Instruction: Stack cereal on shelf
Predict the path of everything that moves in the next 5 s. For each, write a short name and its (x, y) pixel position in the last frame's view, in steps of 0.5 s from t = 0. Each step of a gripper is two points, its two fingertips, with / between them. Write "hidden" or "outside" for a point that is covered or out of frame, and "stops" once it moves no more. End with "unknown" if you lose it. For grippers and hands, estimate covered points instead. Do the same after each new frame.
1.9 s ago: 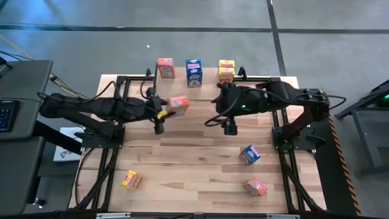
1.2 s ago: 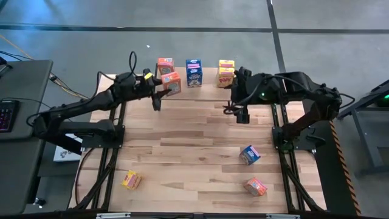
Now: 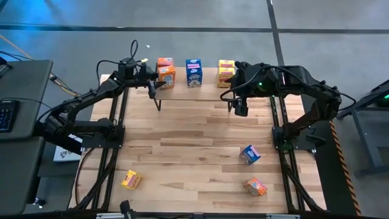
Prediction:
robot's left gripper: (163, 76)/(166, 82) (163, 76)/(166, 83) (163, 76)/(165, 82) (163, 76)/(165, 82) (161, 73)/(165, 82) (156, 69)/(161, 78) (151, 68)/(155, 76) (154, 82)/(157, 90) (157, 79)/(162, 87) (158, 77)/(163, 85) (155, 76)/(160, 84)

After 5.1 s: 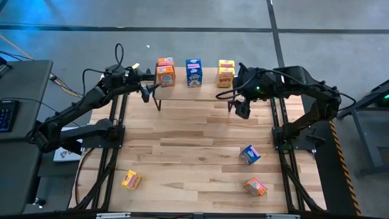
blue cereal box: (249, 155) (249, 155) (249, 155) (249, 155) hidden hidden hidden hidden hidden (210, 97) (206, 85)
robot's left gripper: (155, 76)/(160, 84) (164, 87)/(166, 97) (168, 97)/(169, 108) (170, 105)/(169, 116) (170, 105)/(170, 115) (171, 106)/(171, 116) (174, 107)/(174, 118) stops
robot's right gripper: (228, 102)/(233, 88) (234, 112)/(242, 101) (240, 134)/(249, 124) (246, 150)/(255, 141) (249, 159)/(258, 150) (248, 162)/(256, 154) (249, 160)/(254, 155) (245, 159)/(250, 154) (227, 140)/(230, 134) (218, 96)/(221, 89) (214, 90)/(216, 83)

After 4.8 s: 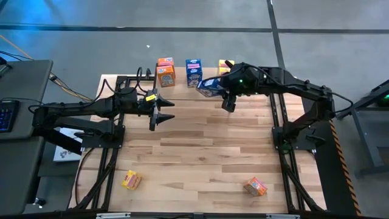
blue cereal box: (210, 88) (201, 82) (202, 95) (201, 101) (202, 103) (204, 104) (205, 106) stops
robot's left gripper: (175, 105)/(175, 116) (175, 105)/(175, 116) (175, 105)/(175, 115) (175, 102)/(175, 115) (178, 101)/(178, 113) (187, 102)/(188, 113) (196, 103)/(197, 114) (198, 102)/(199, 114) (198, 104)/(198, 113) stops
robot's right gripper: (217, 92)/(219, 85) (210, 87)/(211, 79) (211, 99)/(211, 92) (210, 104)/(210, 96) (210, 105)/(209, 97) (211, 108)/(210, 101) (212, 109)/(212, 102) (211, 110)/(210, 103) (210, 109)/(209, 102) (210, 109)/(209, 102) (211, 111)/(210, 99)

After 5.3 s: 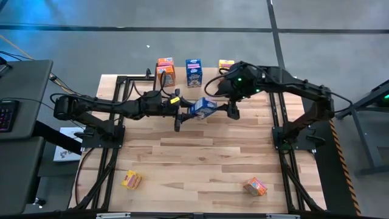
blue cereal box: (202, 108) (199, 103) (198, 99) (197, 96) (197, 93) (196, 90) stops
robot's left gripper: (197, 107)/(198, 114) (193, 102)/(195, 110) (189, 98)/(192, 105) (192, 94)/(195, 101) (193, 94)/(195, 100) (192, 91)/(194, 97) stops
robot's right gripper: (215, 109)/(214, 96) (223, 113)/(223, 99) (226, 121)/(228, 109) (233, 124)/(235, 112) (234, 131)/(235, 119) (238, 130)/(239, 119) (238, 130)/(239, 119) (240, 122)/(243, 112) (245, 121)/(247, 110) stops

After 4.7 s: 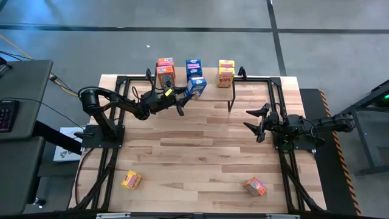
robot's left gripper: (190, 88)/(193, 95) (191, 90)/(194, 96) (190, 88)/(193, 94) (192, 88)/(195, 95) (191, 86)/(195, 95) (190, 85)/(195, 95) (187, 85)/(193, 95) (184, 89)/(192, 98) (186, 93)/(194, 103) (188, 90)/(196, 100) (190, 97)/(197, 108)

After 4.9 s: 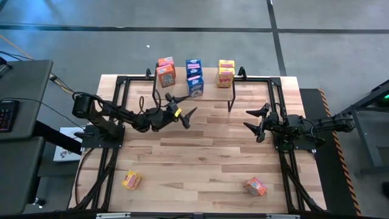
robot's left gripper: (190, 96)/(197, 107) (193, 94)/(200, 105) (191, 91)/(198, 101) (192, 93)/(199, 104) (184, 102)/(191, 113) (166, 119)/(175, 127) (148, 148)/(158, 153) (132, 165)/(146, 168) (121, 176)/(137, 181) (123, 176)/(138, 182) (127, 177)/(137, 182)

